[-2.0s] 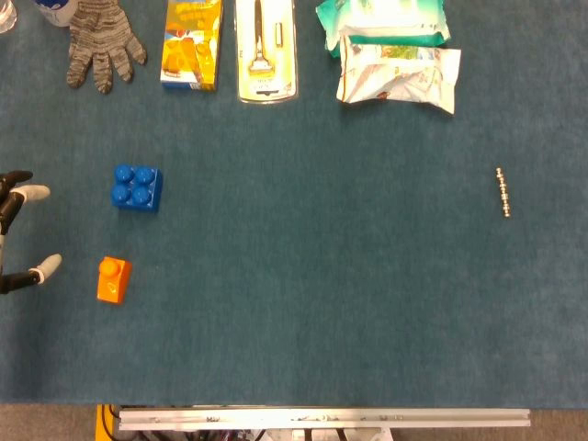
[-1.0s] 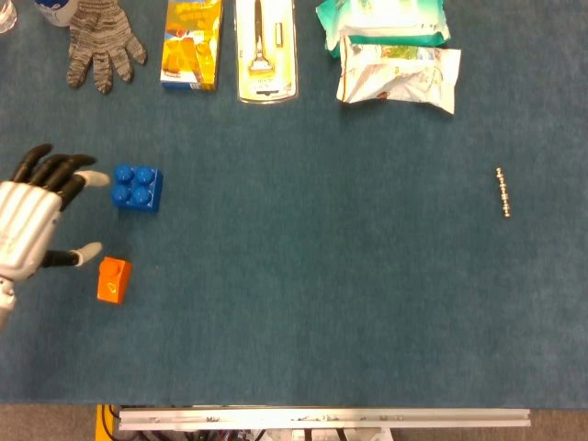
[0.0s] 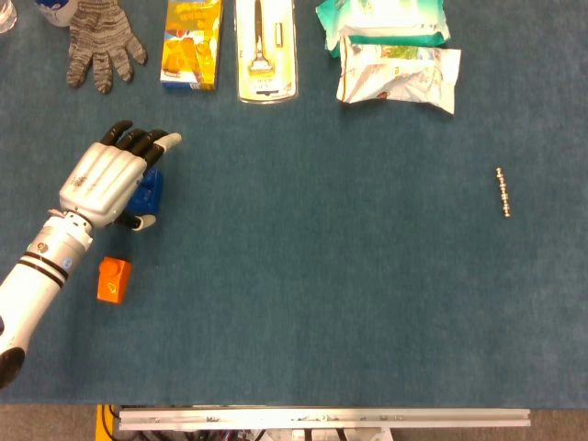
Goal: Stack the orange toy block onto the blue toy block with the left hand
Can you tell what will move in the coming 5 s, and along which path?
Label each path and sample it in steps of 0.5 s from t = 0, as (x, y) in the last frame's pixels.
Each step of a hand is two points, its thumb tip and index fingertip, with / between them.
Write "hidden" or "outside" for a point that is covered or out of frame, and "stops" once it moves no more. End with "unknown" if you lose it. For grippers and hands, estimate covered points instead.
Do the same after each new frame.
blue toy block: (137, 188) (137, 188) (141, 179) (144, 169) stops
orange toy block: (114, 280) (114, 280) (114, 280) (114, 280) (114, 280) (114, 280) (114, 280) (114, 280) (114, 280) (99, 285) (92, 287)
white five-fingered robot hand: (153, 219)/(179, 138) (141, 213)/(164, 134) (157, 196)/(173, 117) (167, 187)/(181, 110) (154, 219)/(179, 152) (132, 269)/(170, 217) (102, 287)/(145, 234) (90, 294)/(129, 248) (95, 308)/(135, 262) (80, 315)/(111, 273) (83, 302)/(101, 267)

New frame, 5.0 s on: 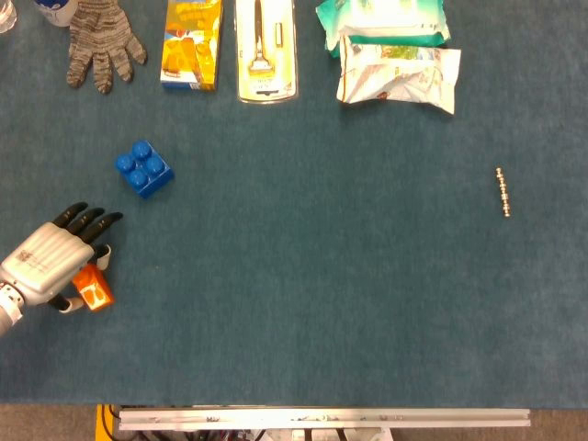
orange toy block: (92, 287) (97, 282) (101, 270) (113, 227) (130, 204) (136, 175) (136, 170) (136, 171) (135, 169) (132, 168) (130, 168)
white five-fingered robot hand: (83, 302)/(101, 267) (92, 295)/(104, 268) (95, 283)/(102, 256) (107, 240)/(114, 213) (124, 216)/(133, 191) (130, 187)/(139, 162) (128, 180)/(139, 155) (128, 179)/(139, 156) (127, 177)/(139, 154) (125, 177)/(136, 154) (123, 177)/(134, 154)

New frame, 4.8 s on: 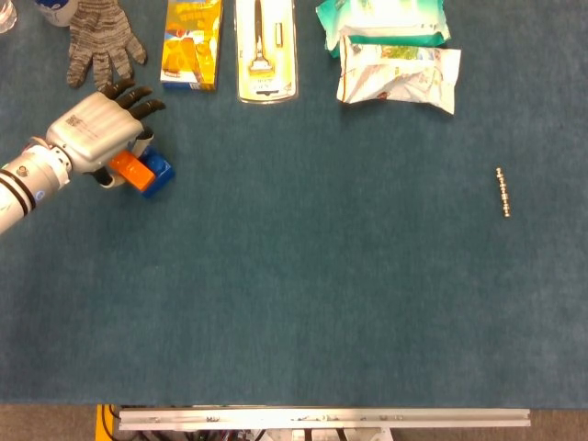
white five-fingered robot hand: (124, 179)/(135, 155) (121, 175)/(132, 152) (124, 179)/(135, 154) (121, 180)/(139, 149) (118, 179)/(137, 148) (118, 178)/(127, 155) (120, 179)/(128, 155) (121, 178)/(135, 149) (111, 174)/(137, 115) (71, 187)/(82, 108) (26, 215)/(8, 132)

